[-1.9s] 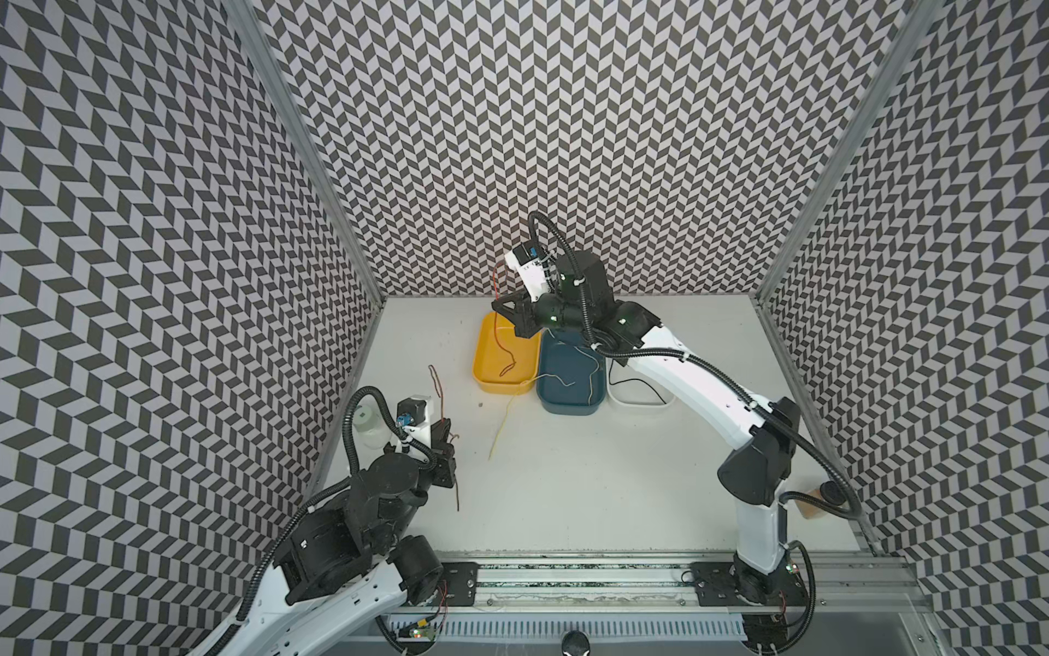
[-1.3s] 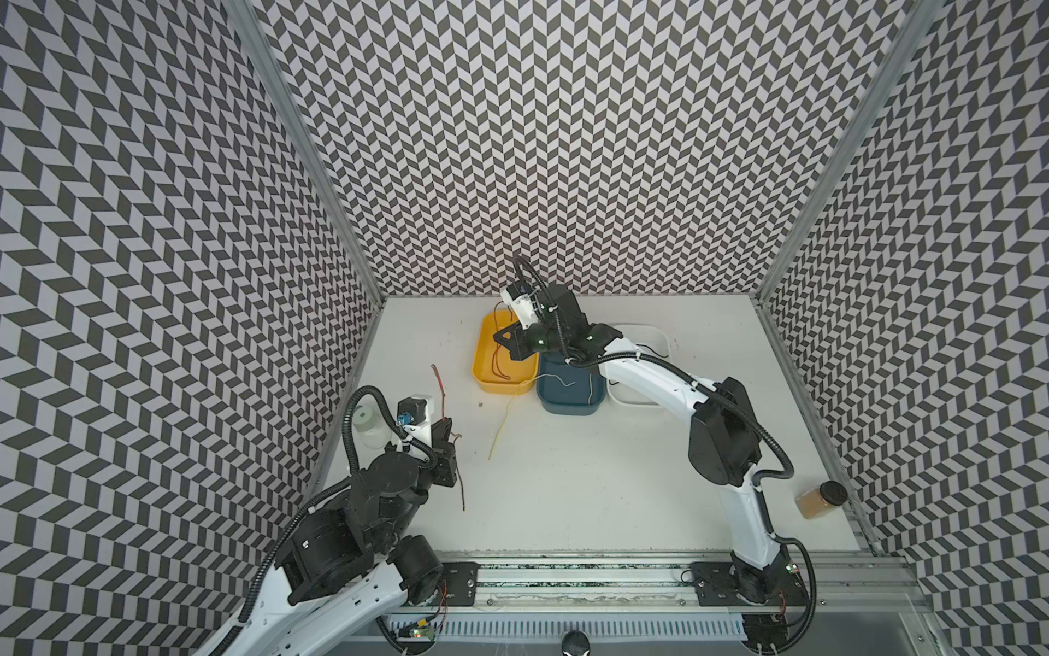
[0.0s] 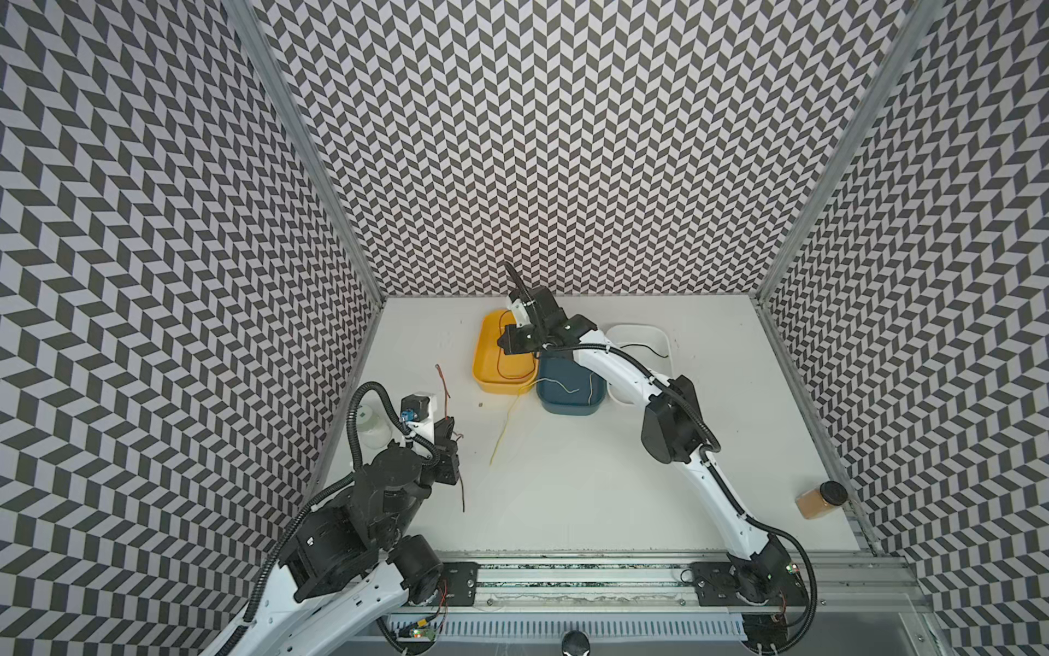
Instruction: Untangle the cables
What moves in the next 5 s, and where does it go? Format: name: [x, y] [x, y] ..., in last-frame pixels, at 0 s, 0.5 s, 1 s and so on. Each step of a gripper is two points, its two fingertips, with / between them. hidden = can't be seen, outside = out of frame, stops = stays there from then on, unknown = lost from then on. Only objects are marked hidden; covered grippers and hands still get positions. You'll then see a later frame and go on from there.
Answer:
right gripper: [498, 344]/[500, 341] [504, 359]/[505, 352] [502, 360]/[505, 345] [525, 351]/[526, 338] [523, 384]/[523, 372] [507, 420]/[507, 408] [502, 414]/[502, 403] [504, 411]/[504, 404] [508, 410]/[508, 407] [513, 407]/[513, 403] [526, 403]/[526, 400]

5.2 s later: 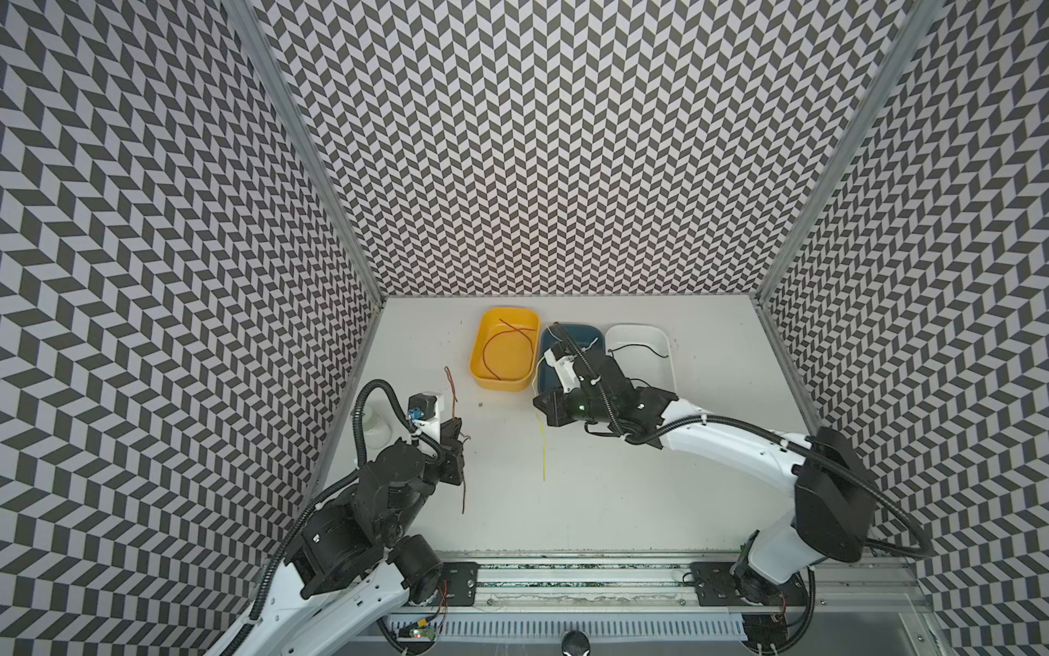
red cable: [461, 436] [477, 408] [487, 363] [487, 325] [492, 327] [499, 339] [504, 351] stops
yellow cable: [556, 402] [600, 418] [649, 425] [703, 437] [733, 448] [740, 451] stops
left gripper: [462, 436]/[462, 440] [472, 402]/[472, 405] [487, 352]/[489, 354] [495, 312]/[499, 313] [499, 307]/[502, 309] [507, 325]/[510, 327] [511, 345]/[514, 347] [514, 356]/[518, 358] [513, 359]/[516, 361] [510, 360]/[515, 362] [503, 357]/[517, 359]
right gripper: [534, 403]/[534, 400] [582, 423]/[582, 420] [631, 436]/[631, 433] [683, 451]/[683, 447] [707, 459]/[707, 456] [716, 461]/[716, 458] stops

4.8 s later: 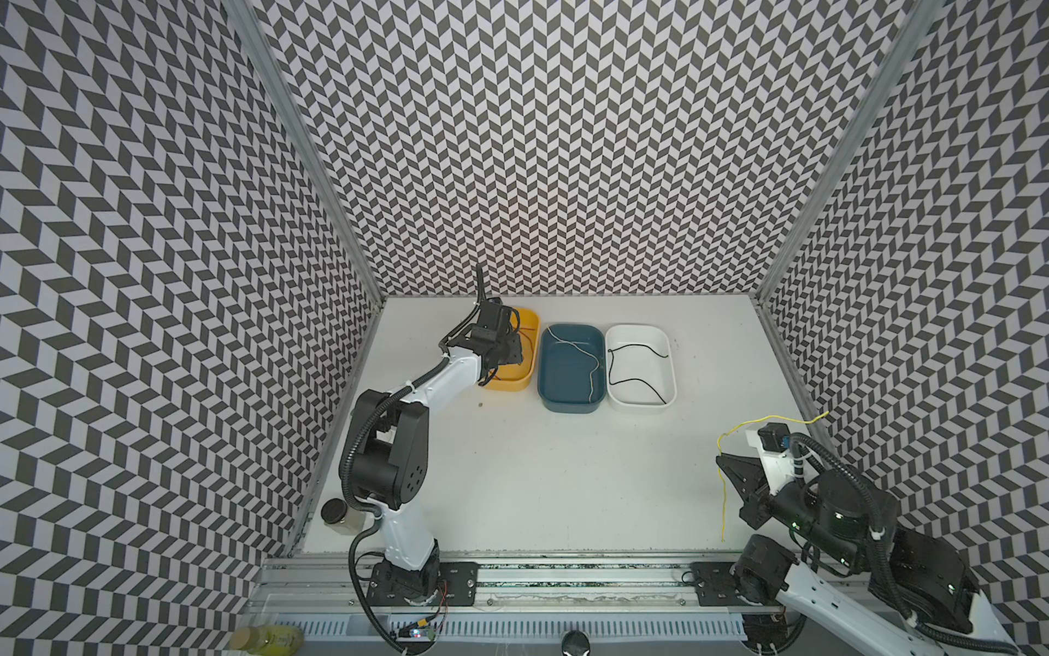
yellow cable: [741, 451] [741, 451] [741, 451] [741, 451] [741, 451] [712, 450] [683, 454] [665, 466] [651, 476] [649, 475] [639, 458]
left gripper: [505, 359]/[518, 361] [501, 354]/[517, 355] [500, 360]/[518, 361] [499, 356]/[517, 356] [496, 337]/[516, 337] [530, 365]/[533, 376] [571, 401]/[558, 414] [610, 431]/[590, 429] [641, 454]/[618, 440] [635, 448]/[623, 439] [623, 434]/[620, 429]
right gripper: [716, 459]/[716, 456] [715, 459]/[715, 456] [715, 459]/[715, 456] [715, 459]/[715, 456] [715, 459]/[715, 456] [690, 461]/[690, 458] [665, 466]/[665, 463] [646, 475]/[646, 472] [631, 482]/[631, 479] [632, 485]/[633, 480] [643, 483]/[650, 474]

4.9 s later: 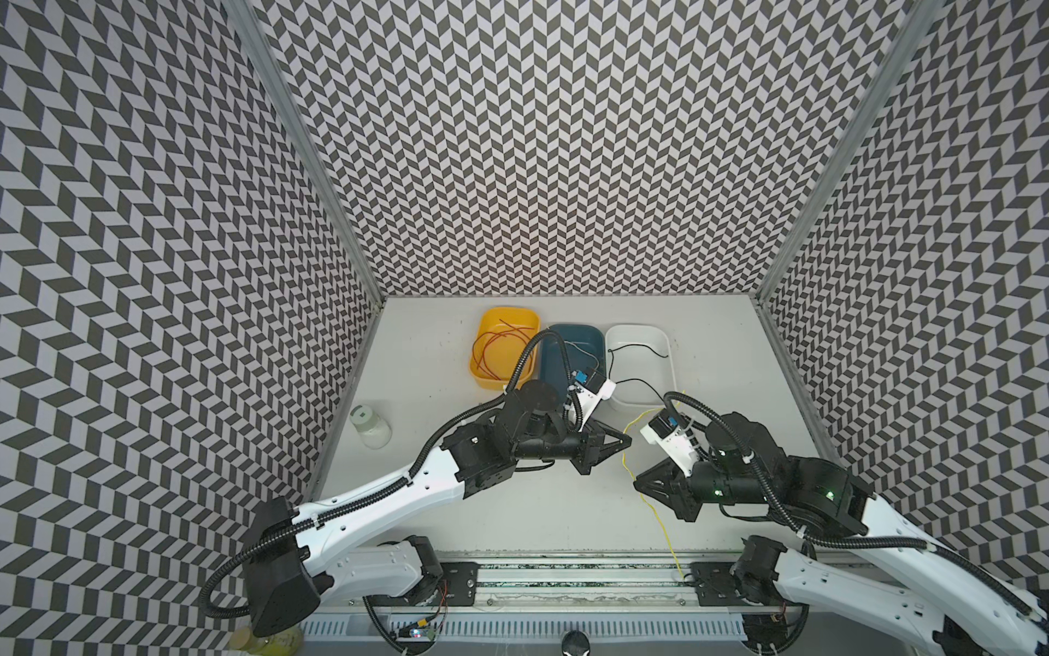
yellow cable: [647, 474] [606, 397] [584, 351] [579, 342] [578, 360] [582, 383] [584, 390] [581, 392] stops
teal tray: [572, 367] [572, 367] [572, 367] [572, 367] [573, 369] [580, 380] [583, 385] [581, 388] stops
left gripper: [631, 443]/[628, 438] [589, 397]/[587, 393] [574, 360]/[572, 358] [571, 344]/[568, 342] [572, 355]/[569, 353] [580, 371]/[576, 369] [582, 377]/[579, 375] [580, 379]/[576, 376] [577, 380]/[572, 377] [583, 376]/[570, 369] [583, 376]/[567, 367]
right gripper: [633, 487]/[634, 481] [687, 466]/[710, 450] [714, 456]/[749, 439] stops

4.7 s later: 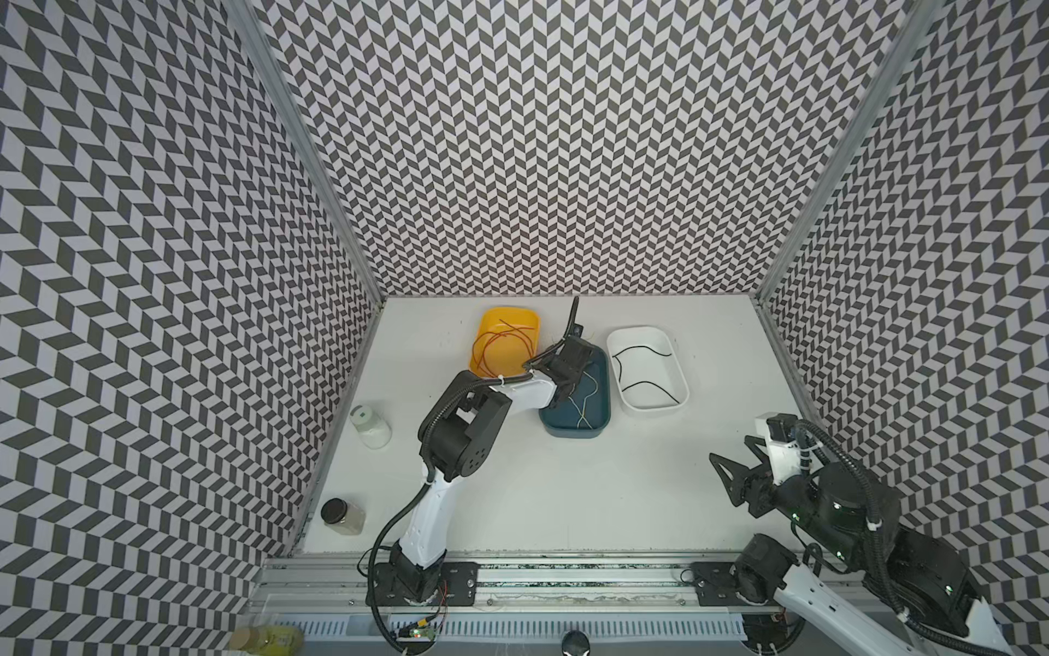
left gripper: [585, 374]/[569, 366] [582, 377]/[565, 369] [579, 381]/[562, 372] [578, 383]/[560, 374] [583, 381]/[564, 371] [587, 379]/[568, 369] [562, 365]/[542, 360] [529, 348]/[509, 348] [488, 365]/[465, 370] [463, 393]/[441, 400] [464, 394]/[441, 400]
right gripper: [708, 454]/[744, 438] [709, 454]/[745, 438] [709, 454]/[745, 438] [710, 454]/[746, 438] [710, 454]/[745, 438] [710, 454]/[744, 438] [682, 449]/[714, 435] [648, 443]/[675, 430] [593, 428]/[613, 419] [553, 399]/[568, 392] [552, 378]/[567, 373]

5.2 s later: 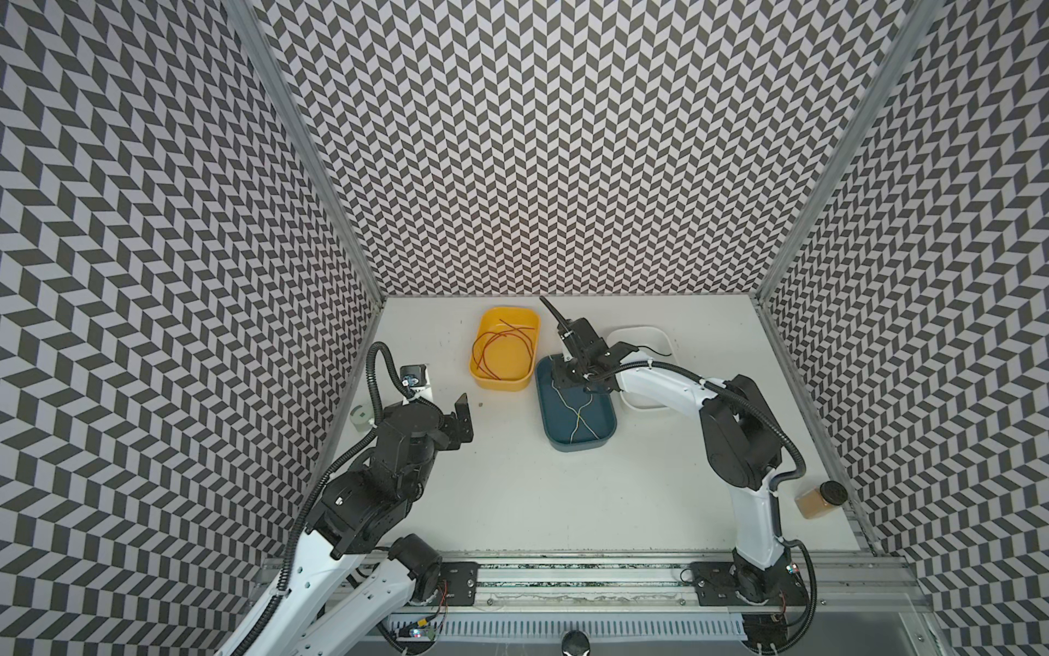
yellow cable: [574, 399] [571, 401] [568, 403] [566, 407] [565, 418] [564, 420] [558, 408] [563, 398] [566, 393] stops
teal tray: [577, 400] [568, 402] [560, 405] [553, 408] [554, 420] [551, 421] [550, 410] [556, 396] stops
right gripper: [554, 372]/[569, 367] [556, 370]/[568, 366] [557, 368]/[568, 365] [558, 367]/[566, 366] [553, 380]/[562, 379] [550, 391]/[558, 388] [549, 378]/[557, 375] [556, 366]/[564, 362] [559, 366]/[570, 361] [566, 365]/[580, 359] [578, 378]/[593, 370]

